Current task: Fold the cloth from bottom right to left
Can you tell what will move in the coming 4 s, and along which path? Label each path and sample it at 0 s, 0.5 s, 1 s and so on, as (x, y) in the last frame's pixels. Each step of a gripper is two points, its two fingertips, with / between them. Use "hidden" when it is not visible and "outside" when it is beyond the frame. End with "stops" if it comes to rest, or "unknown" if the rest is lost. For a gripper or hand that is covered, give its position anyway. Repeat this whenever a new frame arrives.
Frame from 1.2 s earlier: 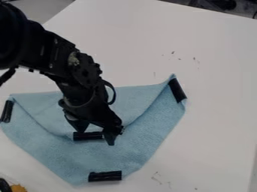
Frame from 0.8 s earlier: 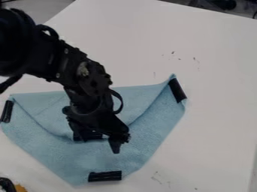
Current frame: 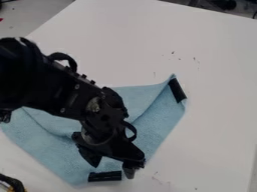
light blue cloth: (95, 127) (95, 127) (96, 126) (97, 124) (96, 118) (95, 111) (96, 107) (96, 104) (96, 103)
black robot gripper: (96, 167)/(130, 178) (104, 174)/(139, 183) (113, 167)/(136, 172) (123, 161)/(134, 163) (123, 143)/(128, 144) (115, 106)/(120, 107) (112, 88)/(121, 92) (108, 73)/(123, 82) (106, 65)/(124, 75)

